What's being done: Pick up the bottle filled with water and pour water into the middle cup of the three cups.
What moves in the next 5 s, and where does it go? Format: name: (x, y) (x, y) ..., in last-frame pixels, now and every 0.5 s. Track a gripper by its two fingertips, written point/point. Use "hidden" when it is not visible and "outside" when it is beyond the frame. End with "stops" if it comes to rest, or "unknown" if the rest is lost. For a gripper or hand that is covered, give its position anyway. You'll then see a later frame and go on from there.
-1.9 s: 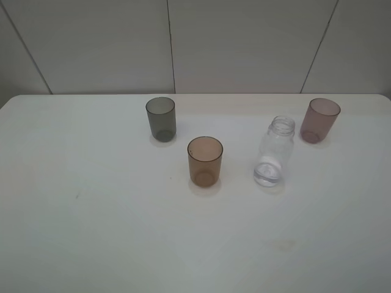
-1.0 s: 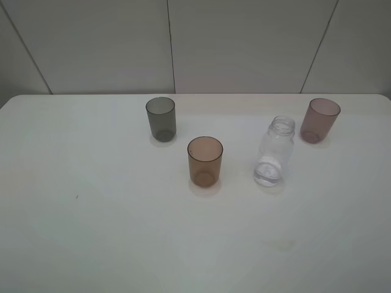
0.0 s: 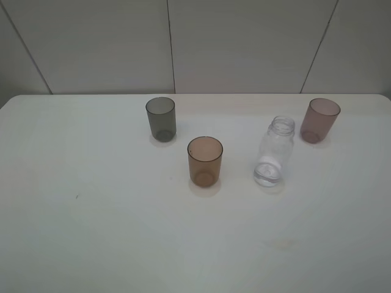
clear plastic bottle: (275, 151) (275, 151) (275, 151) (275, 151) (275, 151) (275, 151) (275, 151) (275, 151) (278, 149) (280, 146) (288, 133)
black robot gripper: outside outside (291, 129)/(324, 112) (283, 156)/(331, 145) (273, 154)/(321, 140) (261, 177)/(305, 162) (252, 157)/(295, 146) (249, 154)/(287, 144) (255, 151)/(284, 146) (257, 149)/(286, 143) (262, 137)/(294, 130)

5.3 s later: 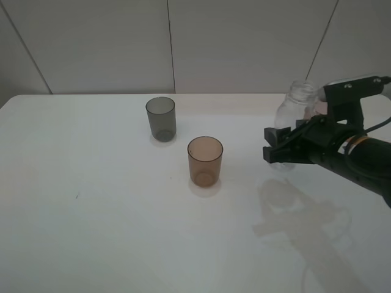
clear plastic bottle: (293, 126) (282, 112) (271, 99) (259, 123) (252, 128) (250, 126) (249, 126) (249, 127) (247, 120) (246, 113) (246, 112)
black robot gripper: (266, 131)/(298, 123) (258, 123)/(286, 107) (249, 115)/(274, 90) (244, 140)/(260, 112) (244, 152)/(252, 112) (244, 148)/(250, 104) (245, 151)/(248, 104) (248, 153)/(246, 107) (249, 146)/(240, 100) (249, 139)/(235, 93) (250, 136)/(233, 94)

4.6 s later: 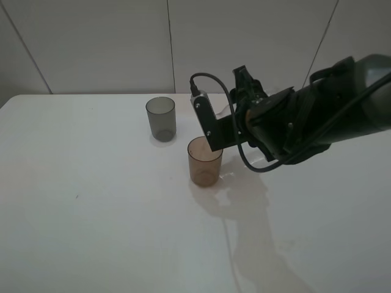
clear plastic bottle: (246, 112) (246, 112) (241, 103) (240, 101) (240, 101) (240, 101) (238, 102) (234, 103) stops
black robot gripper: (249, 138)/(234, 93) (250, 136)/(232, 94) (247, 128)/(228, 86) (247, 124)/(225, 84) (247, 124)/(224, 85) (247, 124)/(223, 86) (246, 124)/(220, 88) (244, 124)/(213, 92) (242, 124)/(207, 95) stops

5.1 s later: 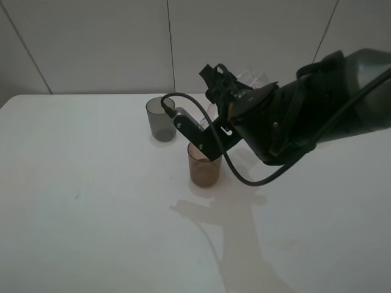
clear plastic bottle: (232, 103) (240, 104) (246, 88) (252, 103) (252, 120) (251, 128) stops
black robot gripper: (243, 123)/(208, 93) (234, 122)/(237, 90) (227, 108)/(246, 84) (232, 112)/(258, 102) (232, 126)/(257, 117) (227, 130)/(260, 118) (230, 84)/(269, 69) (271, 97)/(288, 78) (338, 114)/(359, 90) outside outside

